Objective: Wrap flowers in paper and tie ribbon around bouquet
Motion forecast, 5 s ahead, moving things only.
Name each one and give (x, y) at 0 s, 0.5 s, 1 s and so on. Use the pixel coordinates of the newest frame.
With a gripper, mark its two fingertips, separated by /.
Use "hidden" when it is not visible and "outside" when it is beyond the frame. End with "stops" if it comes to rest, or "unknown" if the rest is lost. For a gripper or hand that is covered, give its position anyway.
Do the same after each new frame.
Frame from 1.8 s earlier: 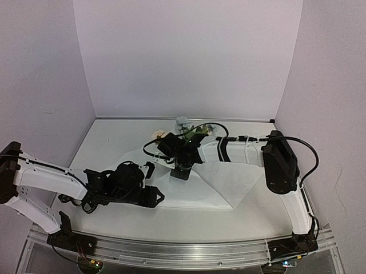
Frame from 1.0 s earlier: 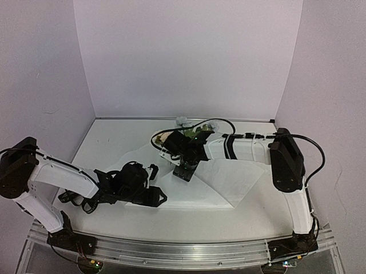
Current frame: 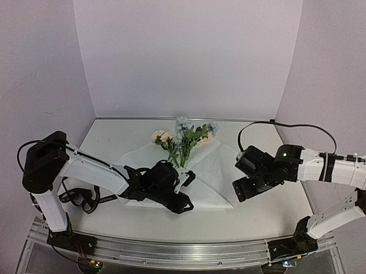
white wrapping paper: (184, 174) (184, 173) (184, 173) (183, 173) (183, 173) (183, 173) (183, 174) (185, 176) (184, 178) (183, 179) (181, 181)
bunch of artificial flowers: (184, 143) (184, 143) (184, 143) (184, 143) (184, 143) (184, 143) (184, 144) (188, 146) (191, 147) (193, 148) (194, 149)
left gripper: (192, 209)/(193, 207) (196, 209)/(197, 207) (197, 209)/(198, 207) (197, 209)/(198, 207) (197, 209)/(198, 207) (197, 208)/(198, 206) (203, 206)/(204, 204) (210, 208)/(211, 205) (214, 206)/(215, 204) (218, 203)/(219, 200) (221, 200)/(222, 197)
right gripper: (233, 183)/(241, 201) (240, 189)/(245, 208) (237, 194)/(241, 209) (231, 197)/(234, 208) (225, 200)/(227, 207) (227, 202)/(227, 207) (230, 200)/(229, 207) (236, 203)/(237, 211) (238, 203)/(239, 213) (237, 201)/(239, 213) (236, 199)/(240, 213)

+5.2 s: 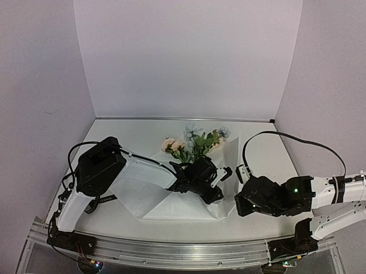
white wrapping paper: (181, 182) (185, 182) (188, 183) (188, 184) (188, 183) (186, 180) (189, 179) (192, 180) (196, 180) stops
left gripper: (222, 199)/(223, 196) (212, 188)/(214, 186) (194, 185)/(195, 183) (171, 215)/(173, 212) (173, 211)/(175, 209) (170, 208)/(171, 205) (173, 204)/(174, 201) stops
right gripper: (236, 199)/(240, 214) (241, 201)/(244, 214) (245, 202)/(248, 214) (245, 203)/(249, 215) (245, 204)/(249, 215) (242, 203)/(247, 213) (242, 205)/(245, 213) (242, 206)/(245, 220) (233, 208)/(238, 226) (241, 206)/(244, 223) (243, 205)/(244, 220)

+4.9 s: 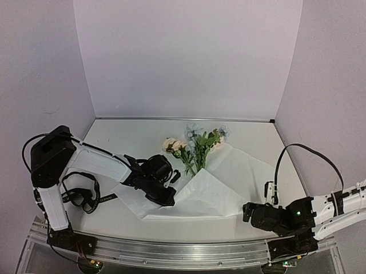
white wrapping paper: (196, 180) (196, 180) (196, 180) (196, 180) (196, 180) (196, 180) (197, 180) (197, 180) (196, 180) (186, 178) (180, 178)
right gripper: (244, 205)/(244, 221) (242, 205)/(242, 219) (242, 205)/(243, 221) (242, 205)/(243, 223) (243, 202)/(245, 217) (248, 204)/(249, 215) (250, 207)/(251, 216) (251, 207)/(250, 215) (249, 202)/(249, 214) (235, 204)/(238, 217) (213, 207)/(218, 221)

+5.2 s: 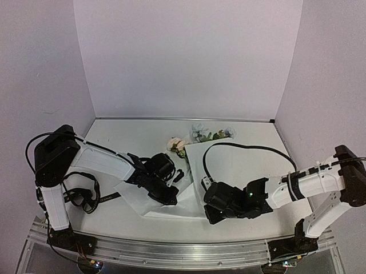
left gripper: (176, 205)/(177, 203) (177, 202)/(178, 199) (188, 180)/(189, 178) (196, 182)/(197, 180) (199, 179)/(200, 177) (195, 184)/(196, 182) (189, 183)/(190, 180) (183, 186)/(184, 183) (181, 187)/(182, 184) (178, 188)/(179, 185) (177, 189)/(178, 187)
right gripper: (205, 207)/(210, 223) (199, 210)/(202, 219) (189, 209)/(190, 212) (189, 211)/(193, 214) (190, 211)/(194, 216) (195, 213)/(199, 217) (204, 209)/(212, 214) (208, 210)/(214, 213) (207, 211)/(211, 214) (206, 211)/(210, 213) (195, 210)/(198, 213)

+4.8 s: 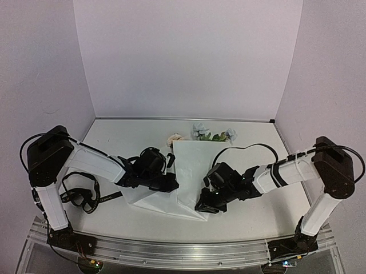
left gripper: (178, 187)/(179, 185) (174, 193)/(176, 190) (185, 197)/(186, 194) (186, 209)/(188, 207) (186, 215)/(188, 213) (186, 215)/(188, 213) (187, 215)/(189, 212) (187, 215)/(189, 212) (187, 215)/(189, 212) (186, 214)/(188, 211) (181, 211)/(183, 209)
right gripper: (195, 208)/(198, 211) (194, 215)/(197, 217) (194, 219)/(198, 221) (198, 216)/(202, 218) (202, 214)/(207, 217) (204, 204)/(209, 207) (209, 189)/(212, 193) (215, 172)/(218, 177) (222, 158)/(224, 163) (228, 147)/(230, 152) (225, 151)/(228, 156)

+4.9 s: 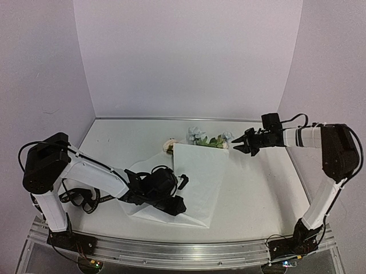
left gripper: (185, 211)/(186, 208) (166, 212)/(167, 209) (158, 214)/(160, 212) (155, 218)/(156, 215) (136, 219)/(138, 214) (124, 216)/(126, 210) (127, 210)/(128, 207) (128, 211)/(130, 208) (128, 210)/(130, 207) (136, 195)/(136, 192) (139, 189)/(139, 187)
right gripper: (231, 142)/(233, 147) (203, 185)/(206, 189) (185, 209)/(189, 212) (178, 212)/(182, 215) (176, 211)/(180, 215) (175, 211)/(179, 214) (174, 211)/(178, 214) (171, 207)/(175, 211) (169, 209)/(173, 212) stops

